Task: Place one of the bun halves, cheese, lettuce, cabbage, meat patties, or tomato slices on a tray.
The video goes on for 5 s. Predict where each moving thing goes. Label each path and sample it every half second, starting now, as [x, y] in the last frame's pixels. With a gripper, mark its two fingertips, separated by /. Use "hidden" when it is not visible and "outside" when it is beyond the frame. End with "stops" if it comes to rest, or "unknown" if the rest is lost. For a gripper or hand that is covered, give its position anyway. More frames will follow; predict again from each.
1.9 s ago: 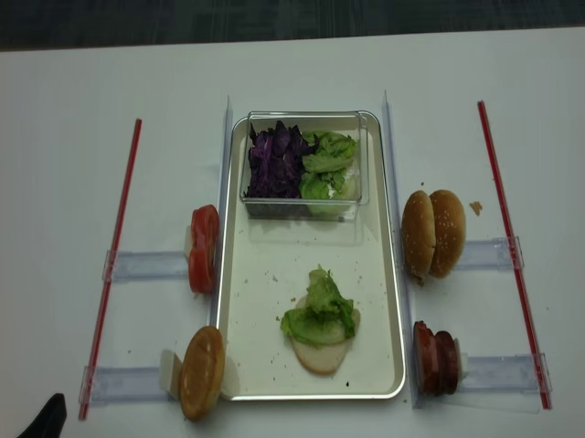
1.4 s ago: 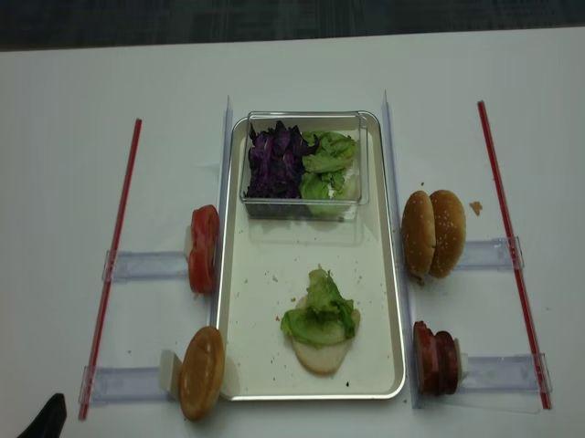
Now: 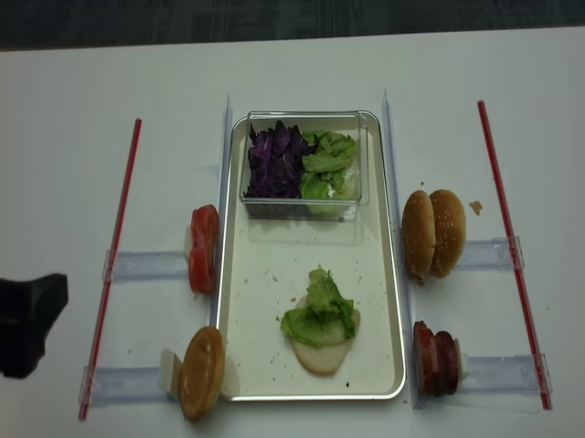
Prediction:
black gripper: [64, 276]/[67, 299] [94, 263]/[113, 272] [88, 232]/[140, 234] [89, 218]/[152, 221] [99, 230]/[159, 230] [100, 231]/[160, 231] [129, 237]/[189, 241] [161, 246]/[221, 256] [174, 249]/[233, 261] [176, 248]/[237, 260] [184, 246]/[244, 254]

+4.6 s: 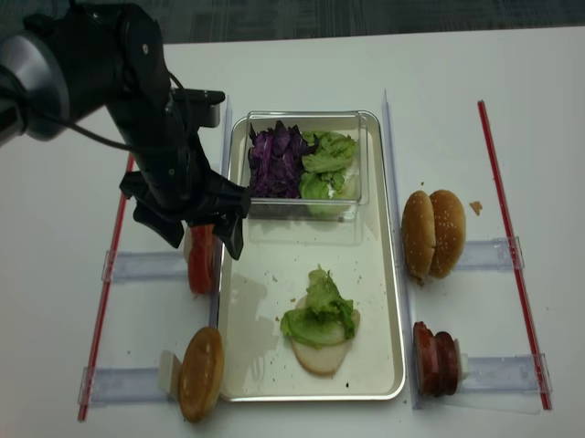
black gripper: [176, 247]/[237, 259] [185, 246]/[245, 253] [191, 252]/[250, 257] [196, 252]/[253, 256] [203, 252]/[257, 254] [203, 253]/[255, 254] [199, 253]/[246, 254] [197, 253]/[238, 255] [198, 253]/[227, 254] [199, 252]/[216, 253] [200, 252]/[209, 253]

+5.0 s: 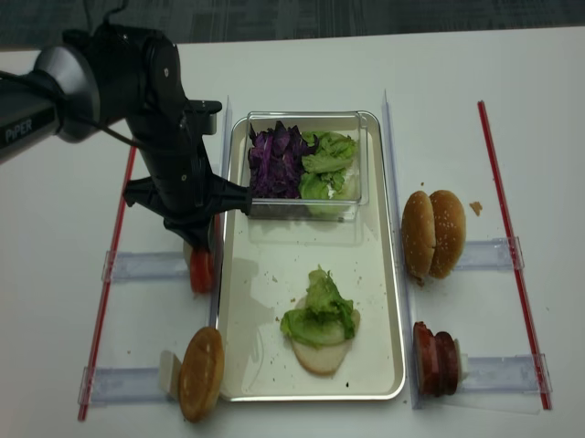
tomato slice: [208, 248] [208, 248] [208, 247] [209, 242] [215, 216] [215, 203] [232, 203] [245, 203] [258, 201] [271, 198] [280, 196]
black gripper: [200, 252]/[209, 253] [200, 252]/[209, 253] [200, 250]/[209, 251] [201, 244]/[210, 245] [205, 218]/[214, 219] [204, 204]/[214, 205] [221, 206]/[230, 207] [234, 206]/[242, 207] [246, 205]/[254, 205] [258, 203]/[266, 203] [266, 202]/[274, 202]

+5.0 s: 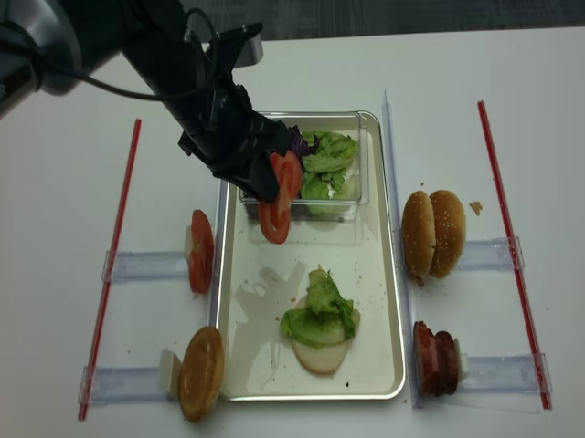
tomato slice: [280, 196] [296, 188] [299, 208] [305, 241] [320, 278] [329, 296] [325, 312] [329, 317] [331, 317] [323, 316] [324, 318]
black gripper: [266, 202]/[274, 202] [281, 194]/[289, 193] [284, 214]/[292, 214] [289, 247]/[297, 247] [304, 283]/[312, 283] [313, 300]/[321, 300] [307, 316]/[316, 316] [311, 321]/[319, 321] [313, 321]/[321, 321] [304, 317]/[313, 318] [306, 319]/[314, 320]

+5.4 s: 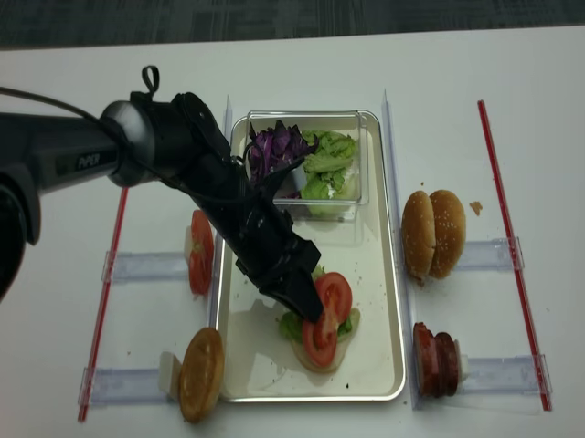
black gripper: [308, 321]/[316, 322] [312, 326]/[320, 327] [312, 329]/[321, 331] [305, 329]/[317, 333] [302, 329]/[316, 335] [300, 327]/[318, 334] [301, 317]/[323, 325] [298, 312]/[323, 322] [296, 307]/[324, 318] [293, 302]/[323, 315] [289, 298]/[319, 313]

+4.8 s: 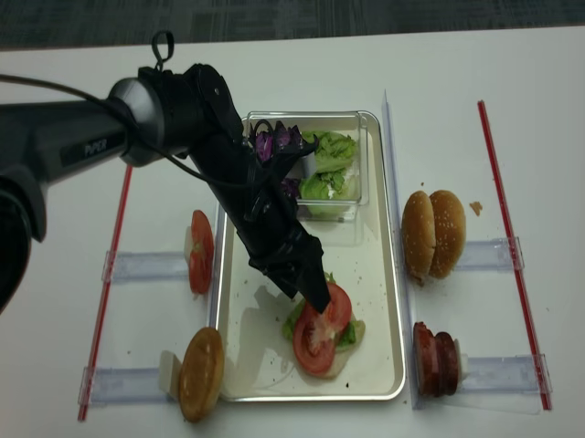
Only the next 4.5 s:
black gripper: [292, 298]/[322, 313] [283, 296]/[315, 312] [263, 243]/[297, 263] [235, 198]/[272, 215] [199, 180]/[238, 194] [162, 167]/[204, 179] [139, 161]/[182, 170] [127, 160]/[170, 167] [114, 148]/[159, 153] [100, 115]/[152, 120]

